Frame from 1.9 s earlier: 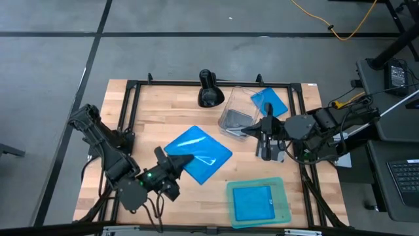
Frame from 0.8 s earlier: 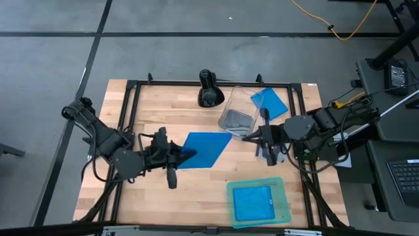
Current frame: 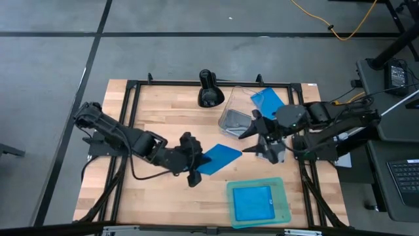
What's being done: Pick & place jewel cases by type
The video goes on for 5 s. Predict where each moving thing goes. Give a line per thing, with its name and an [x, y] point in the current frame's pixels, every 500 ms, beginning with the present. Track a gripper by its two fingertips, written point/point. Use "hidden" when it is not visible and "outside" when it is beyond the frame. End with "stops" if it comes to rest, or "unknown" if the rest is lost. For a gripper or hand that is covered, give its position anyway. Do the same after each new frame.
blue jewel case: [217, 159] [219, 155] [222, 150] [238, 149] [257, 170] [254, 188] [252, 201] [249, 200] [242, 196] [247, 184] [259, 175]
green plastic tray: [259, 203] [259, 203] [259, 203] [259, 203] [259, 203] [259, 203] [259, 203] [259, 203] [253, 200] [247, 196] [246, 195]
blue jewel case: [253, 203] [253, 203] [253, 203] [253, 203] [253, 203] [253, 203] [253, 203] [253, 203] [249, 201] [243, 198] [242, 197]
robot's left gripper: [211, 159]/[211, 160] [215, 156]/[216, 156] [211, 163]/[211, 166] [178, 166]/[180, 171] [177, 154]/[180, 158] [179, 148]/[181, 152] [179, 147]/[181, 152] [180, 146]/[182, 151] [183, 148]/[185, 153] [182, 153]/[184, 158] [181, 155]/[183, 159]
robot's right gripper: [243, 152]/[239, 139] [232, 162]/[229, 154] [230, 155]/[229, 153] [250, 146]/[249, 144] [269, 163]/[270, 160] [266, 190]/[267, 188] [262, 206]/[264, 204] [254, 203]/[256, 202] [249, 202]/[251, 200] [245, 186]/[247, 184] [270, 171]/[271, 169]

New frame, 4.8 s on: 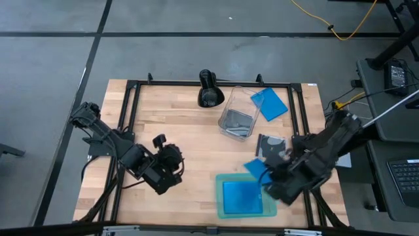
blue jewel case: [261, 172] [256, 179] [250, 186] [245, 191] [244, 191] stops
black jewel case: [271, 148] [271, 148] [271, 148] [271, 148] [271, 148] [271, 148] [271, 148] [271, 148] [271, 148] [271, 148] [261, 153]
robot's left gripper: [182, 153]/[184, 158] [181, 154]/[184, 158] [181, 149]/[184, 153] [183, 145]/[185, 149] [183, 146]/[185, 150] [183, 146]/[185, 150] [185, 147]/[187, 152] [191, 149]/[193, 153] [199, 140]/[202, 144] [202, 139]/[205, 142] [202, 141]/[205, 144]
robot's right gripper: [269, 174]/[270, 172] [265, 174]/[265, 174] [257, 185]/[258, 185] [254, 193]/[255, 192] [251, 193]/[254, 192] [252, 197]/[258, 194] [277, 183]/[286, 177] [281, 156]/[287, 151] [274, 143]/[274, 143] [267, 144]/[267, 144] [257, 152]/[257, 152]

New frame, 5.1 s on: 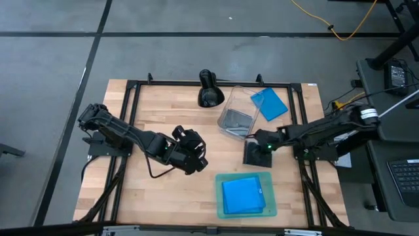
black jewel case: [258, 154] [238, 157] [227, 158] [227, 158] [227, 158] [227, 158] [226, 158] [226, 158] [225, 157] [227, 155] [228, 152]
clear plastic bin: [240, 113] [234, 111] [230, 109] stops
black jewel case: [236, 123] [230, 120] [225, 117] stops
robot's left gripper: [202, 141]/[205, 145] [202, 145]/[204, 149] [201, 146]/[204, 150] [201, 154]/[204, 157] [206, 150]/[209, 152] [205, 155]/[213, 157] [204, 159]/[212, 162] [211, 160]/[219, 162] [210, 160]/[219, 162] [212, 157]/[220, 159] [216, 148]/[224, 150]
robot's right gripper: [254, 153]/[254, 153] [230, 158]/[230, 158] [216, 152]/[216, 152] [243, 144]/[243, 144] [251, 153]/[251, 153] [249, 156]/[249, 156] [247, 159]/[247, 159] [244, 154]/[244, 154] [243, 157]/[243, 157] stops

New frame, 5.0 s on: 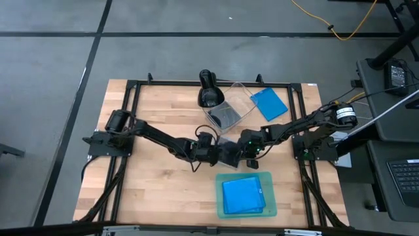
black jewel case: [228, 152] [228, 153] [229, 154] [230, 155] [229, 155] [226, 153] [222, 140] [216, 137] [212, 148] [209, 155] [210, 150]
robot's left gripper: [216, 148]/[224, 150] [216, 151]/[224, 154] [220, 149]/[229, 152] [227, 157]/[234, 160] [227, 156]/[233, 158] [220, 154]/[220, 154] [215, 143]/[216, 143] [210, 137]/[210, 138] [200, 151]/[201, 152] [202, 157]/[202, 157] [201, 151]/[201, 152]
robot's right gripper: [241, 159]/[241, 159] [241, 159]/[241, 159] [241, 159]/[241, 159] [240, 159]/[240, 159] [240, 159]/[240, 159] [243, 157]/[243, 156] [244, 149]/[244, 149] [242, 146]/[242, 145] [241, 145]/[241, 144] stops

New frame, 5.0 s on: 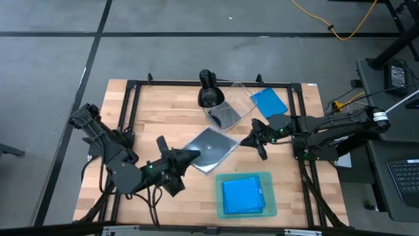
black jewel case: [210, 150] [213, 138] [211, 140] [210, 132] [215, 129] [221, 131] [224, 132] [226, 126] [241, 111] [243, 106] [242, 103]
robot's left gripper: [201, 151]/[201, 152] [203, 143]/[203, 143] [204, 143]/[204, 144] [201, 135]/[202, 136] [207, 134]/[207, 134] [214, 134]/[214, 134] [215, 134]/[216, 134] [209, 131]/[212, 134] [192, 131]/[196, 135] [194, 132]/[197, 137] [194, 136]/[197, 141]
robot's right gripper: [239, 144]/[239, 144] [237, 141]/[236, 140] [237, 143]/[236, 138] [239, 142]/[234, 131] [235, 137]/[231, 126] [228, 134]/[223, 122] [225, 133]/[224, 129] [227, 131]/[226, 130] [243, 116]/[243, 116] [252, 99]/[252, 99] [247, 102]/[247, 102]

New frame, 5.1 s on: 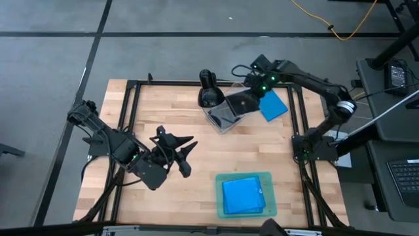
black jewel case: [242, 103] [235, 105] [228, 114] [227, 117] [223, 116] [227, 118] stops
robot's left gripper: [194, 137]/[197, 141] [194, 136]/[197, 140] [194, 136]/[197, 140] [194, 136]/[197, 140] [194, 135]/[197, 140] [193, 135]/[197, 140] [193, 137]/[196, 142] [194, 137]/[197, 141] [195, 128]/[199, 132] [196, 121]/[200, 124] [196, 124]/[200, 128]
robot's right gripper: [245, 102]/[246, 102] [236, 103]/[236, 102] [231, 114]/[231, 114] [228, 116]/[229, 114] [227, 117]/[228, 112] [231, 107]/[233, 100] [243, 92]/[247, 83] [256, 106]/[259, 98] [264, 90]/[264, 90] [265, 99]/[265, 99] [269, 111]/[269, 111]

